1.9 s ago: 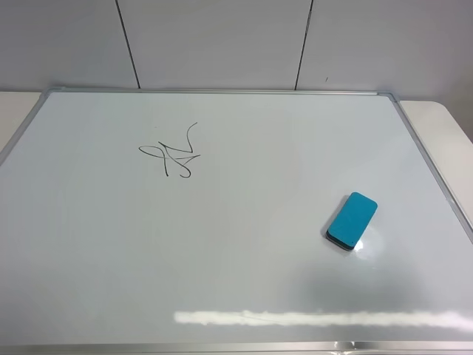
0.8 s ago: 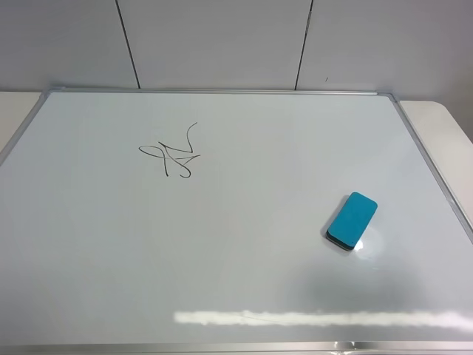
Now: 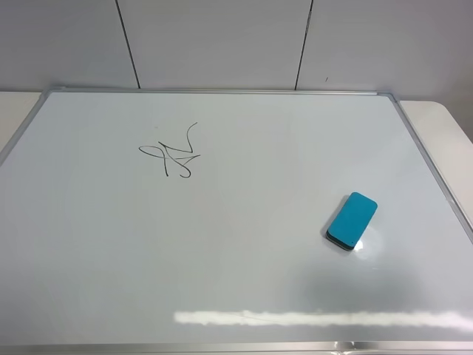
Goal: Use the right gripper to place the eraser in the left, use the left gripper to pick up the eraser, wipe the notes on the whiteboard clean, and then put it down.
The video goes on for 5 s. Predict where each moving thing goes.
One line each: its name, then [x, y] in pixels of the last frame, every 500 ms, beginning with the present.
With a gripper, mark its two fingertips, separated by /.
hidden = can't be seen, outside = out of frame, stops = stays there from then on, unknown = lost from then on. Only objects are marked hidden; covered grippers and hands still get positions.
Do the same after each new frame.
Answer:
blue whiteboard eraser: [352, 221] [352, 221] [352, 221] [352, 221] [352, 221] [352, 221] [352, 221] [352, 221] [348, 221] [322, 222] [288, 220]
right gripper: outside outside outside [408, 185]/[445, 190] [341, 201]/[360, 214] [340, 206]/[361, 218] [339, 210]/[362, 222] [338, 214]/[362, 226] [333, 217]/[358, 230] [308, 217]/[333, 229] [275, 215]/[301, 225]

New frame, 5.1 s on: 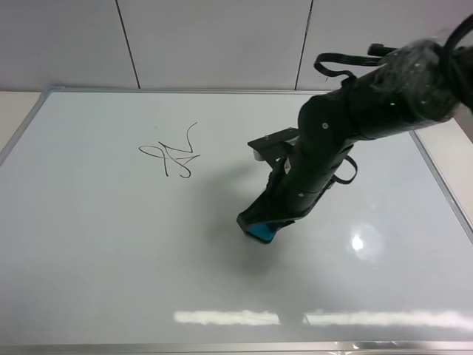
blue whiteboard eraser: [270, 216] [216, 207] [166, 210] [135, 211] [123, 209] [114, 208] stops
right gripper: [256, 212]/[283, 221] [202, 204]/[228, 213] [153, 206]/[177, 215] [122, 207]/[145, 217] [107, 204]/[136, 215] [92, 198]/[131, 202] [79, 184]/[138, 162] [72, 167]/[140, 135] [69, 150]/[140, 115] outside outside

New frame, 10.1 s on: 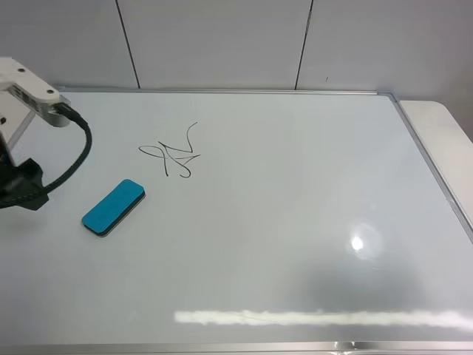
blue whiteboard eraser: [114, 208] [114, 208] [114, 208] [114, 208] [114, 208] [114, 208] [112, 206] [111, 190] [111, 164] [125, 147] [135, 146]
left gripper: [22, 194]/[42, 206] [79, 191]/[99, 206] [95, 194]/[116, 210] [101, 197]/[124, 214] [102, 201]/[128, 220] [102, 201]/[129, 220] [104, 200]/[124, 215] [104, 184]/[121, 197] [104, 158]/[121, 171] [118, 141]/[133, 153] [128, 141]/[143, 152]

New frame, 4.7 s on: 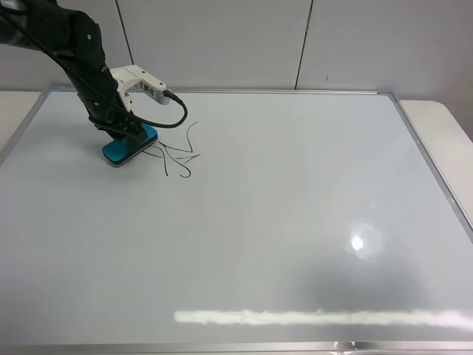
blue whiteboard eraser: [130, 145] [138, 147] [151, 148] [163, 149] [170, 149] [159, 147] [179, 160] [186, 169] [178, 163] [185, 158] [191, 152]
left gripper: [123, 139]/[138, 150] [131, 141]/[145, 152] [143, 142]/[158, 153] [156, 143]/[170, 154] [163, 144]/[177, 154] [151, 142]/[167, 152] [171, 156]/[187, 166] [177, 165]/[194, 176] [170, 158]/[186, 169] [178, 152]/[193, 164] [184, 146]/[198, 158]

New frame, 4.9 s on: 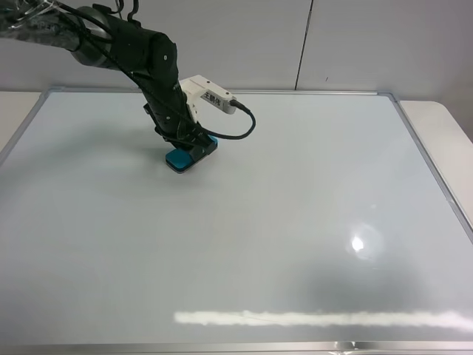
blue whiteboard eraser: [191, 153] [189, 145] [186, 137] [201, 140] [179, 131] [180, 132] [203, 142] [176, 127] [130, 127] [86, 166] [66, 192]
left gripper: [184, 147]/[199, 159] [182, 139]/[195, 150] [179, 132]/[192, 142] [193, 134]/[206, 145] [171, 126]/[184, 136] [173, 127]/[185, 137] [196, 137]/[208, 147] [167, 122]/[183, 133] [120, 122]/[139, 133] [76, 161]/[97, 170] [56, 186]/[78, 192]

